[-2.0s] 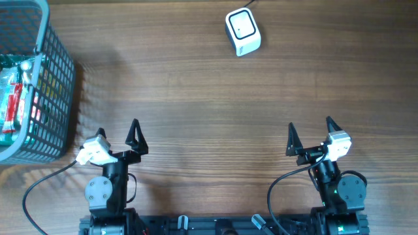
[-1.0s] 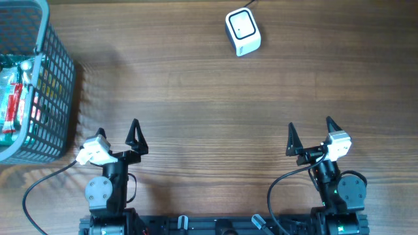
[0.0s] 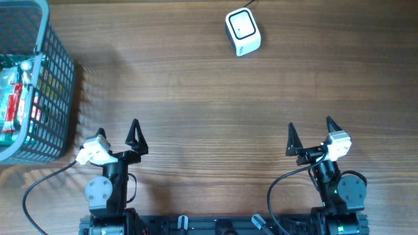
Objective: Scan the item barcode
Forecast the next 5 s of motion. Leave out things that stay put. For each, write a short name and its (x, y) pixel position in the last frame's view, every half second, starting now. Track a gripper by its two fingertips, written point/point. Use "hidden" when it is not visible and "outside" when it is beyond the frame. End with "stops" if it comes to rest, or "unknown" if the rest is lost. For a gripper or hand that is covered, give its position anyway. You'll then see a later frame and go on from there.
robot's left gripper: (105, 128)/(134, 121) (102, 127)/(132, 120) (102, 127)/(132, 120) (94, 117)/(131, 114) (67, 57)/(110, 46) outside outside outside/(3, 56) outside/(28, 66) (18, 69)/(45, 65) (34, 76)/(48, 73)

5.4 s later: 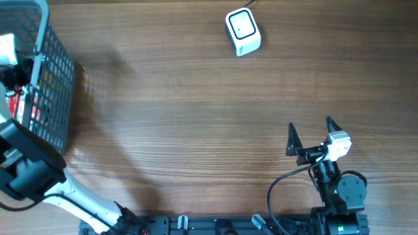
small yellow bottle with silver cap: (38, 76) hidden (88, 52) hidden hidden hidden hidden hidden hidden hidden (263, 98)
robot's left gripper: (31, 70)/(42, 68) outside (10, 31)/(25, 27) (141, 53)/(152, 52) (218, 62)/(229, 62) (254, 87)/(264, 88) (249, 92)/(274, 96) (256, 93)/(274, 100) (260, 95)/(273, 98) (255, 86)/(282, 91) (160, 21)/(201, 14)

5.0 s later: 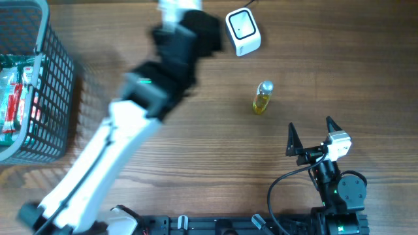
jar with green lid: hidden hidden hidden hidden hidden hidden hidden hidden hidden (148, 61) (184, 79)
robot's left gripper: (160, 21)/(201, 14) outside/(15, 33) outside outside/(30, 93) (13, 115)/(46, 100) (28, 118)/(49, 108) (34, 122)/(54, 111) (22, 110)/(41, 101) outside (84, 41)/(107, 39) (180, 75)/(199, 77)

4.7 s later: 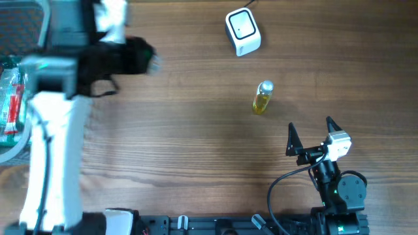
jar with green lid: (148, 61) (208, 91) (227, 108) (233, 118) (231, 121) (230, 121) (230, 121) (230, 121) (230, 121) (233, 121) (246, 123)
small red and white box: hidden hidden hidden hidden hidden hidden (224, 118) (216, 117) (209, 116) (212, 119) (221, 123)
robot's left gripper: (133, 53)/(154, 53) (199, 83)/(218, 86) (217, 100)/(235, 103) (224, 111)/(243, 116) (218, 114)/(246, 120) (218, 114)/(241, 119) (215, 115)/(232, 117) (212, 111)/(222, 112) (200, 107)/(211, 108) (208, 116)/(219, 118) (218, 119)/(229, 121)

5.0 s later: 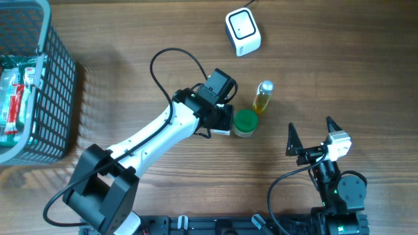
small red and white box: (221, 123) (211, 126) (208, 128) (208, 128) (210, 128) (210, 128) (210, 123) (209, 118) (212, 125) (213, 126) (207, 125)
robot's left gripper: (218, 119)/(229, 121) (207, 122)/(219, 124) (197, 120)/(219, 120) (197, 124)/(204, 125) (202, 130)/(208, 131) (206, 131)/(206, 131) (200, 120)/(200, 120) (206, 124)/(206, 124) (209, 130)/(209, 130) (211, 131)/(211, 131) (205, 129)/(205, 129)

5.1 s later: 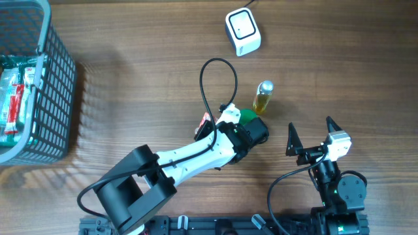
small red and white box: (206, 125) (206, 128) (206, 129) (211, 131) hidden hidden hidden hidden (216, 136) (220, 134) (220, 133)
robot's left gripper: (204, 129)/(204, 129) (205, 134)/(206, 134) (204, 134)/(211, 137) (213, 135)/(219, 139) (203, 121)/(224, 128) (198, 121)/(223, 126) (206, 131)/(221, 134) (207, 132)/(221, 135) (212, 131)/(221, 131) (214, 130)/(220, 130) (209, 128)/(224, 128)

